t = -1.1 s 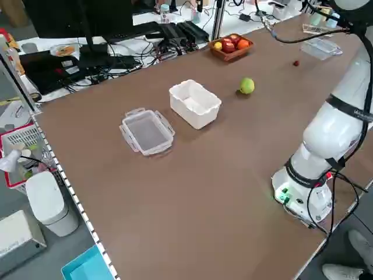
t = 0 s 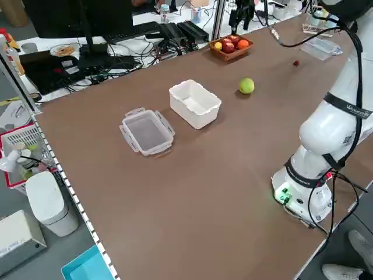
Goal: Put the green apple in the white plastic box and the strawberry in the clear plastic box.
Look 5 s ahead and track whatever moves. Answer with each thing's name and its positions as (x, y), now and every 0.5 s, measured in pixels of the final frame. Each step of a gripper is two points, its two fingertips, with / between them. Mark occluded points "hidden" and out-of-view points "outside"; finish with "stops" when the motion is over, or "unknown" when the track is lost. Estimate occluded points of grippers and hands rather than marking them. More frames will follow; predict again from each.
green apple: (247, 86) (247, 86) (247, 86) (246, 86) (244, 83) (234, 69) (220, 67) (199, 85) (197, 94) (200, 102) (201, 108)
left gripper: (233, 33)/(245, 30) (241, 66)/(253, 60) (242, 77)/(254, 72) (243, 87)/(255, 82) (239, 89)/(250, 82) (230, 75)/(240, 68) (216, 73)/(226, 66) (196, 90)/(205, 82) (193, 90)/(202, 83) (194, 85)/(204, 79) (195, 74)/(206, 69)
right gripper: outside (304, 41)/(309, 38) (298, 54)/(304, 50) (293, 64)/(299, 60) (294, 65)/(299, 61) (295, 66)/(299, 61) (297, 61)/(301, 56) (304, 48)/(307, 44) (309, 45)/(312, 42) (314, 45)/(317, 42) (317, 47)/(321, 43)

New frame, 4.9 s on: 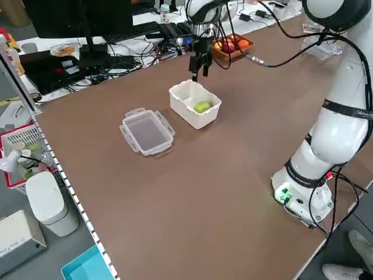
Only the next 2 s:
green apple: (202, 108) (196, 106) stops
left gripper: (195, 82)/(205, 76) (198, 45)/(212, 41) outside outside outside

